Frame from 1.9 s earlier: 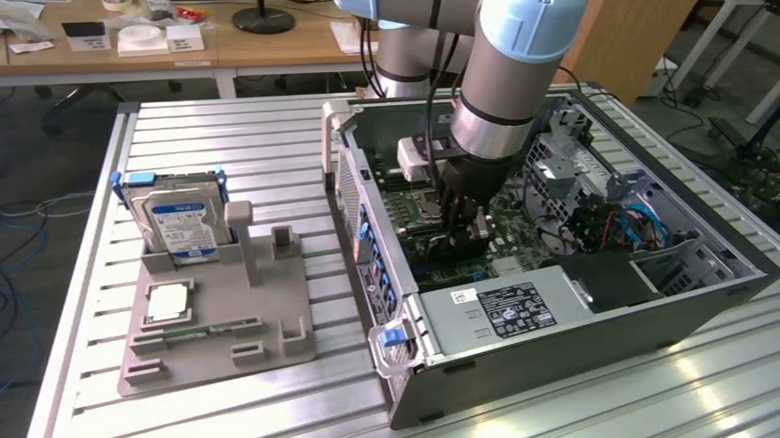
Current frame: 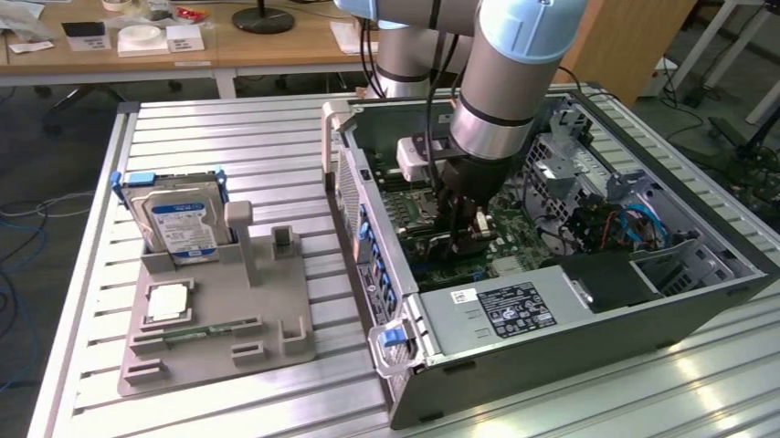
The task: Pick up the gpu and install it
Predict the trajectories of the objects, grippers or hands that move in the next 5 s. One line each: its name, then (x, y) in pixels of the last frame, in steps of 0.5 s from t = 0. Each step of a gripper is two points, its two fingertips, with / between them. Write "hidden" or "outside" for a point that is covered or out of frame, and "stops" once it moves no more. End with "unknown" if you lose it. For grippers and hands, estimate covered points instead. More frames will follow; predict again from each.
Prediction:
gripper: (441, 230)/(451, 255) (441, 230)/(451, 255) (441, 228)/(452, 253) (442, 225)/(453, 250) (443, 223)/(453, 248) (444, 219)/(455, 244) (445, 215)/(456, 240) (447, 210)/(458, 235) (448, 205)/(460, 230) (449, 202)/(461, 227) (450, 199)/(462, 224)

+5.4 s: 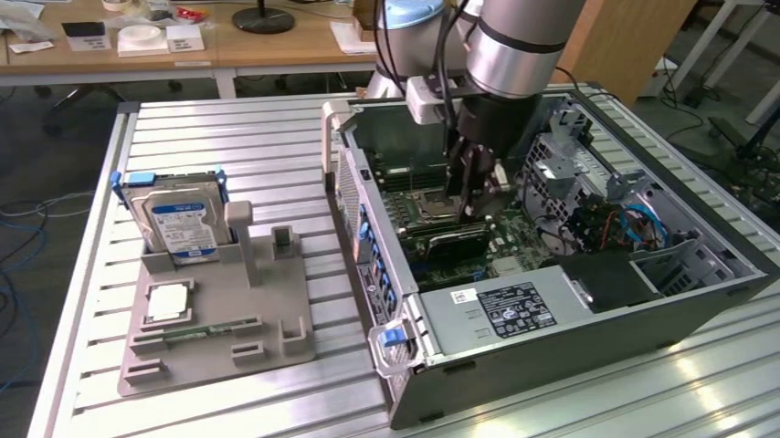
gripper: (451, 195)/(463, 221) (452, 192)/(464, 217) (452, 192)/(464, 217) (452, 192)/(464, 217) (452, 191)/(464, 216) (453, 189)/(465, 215) (453, 189)/(465, 215) (453, 189)/(465, 215) (454, 192)/(463, 212) (457, 200)/(460, 206) (458, 202)/(458, 203)

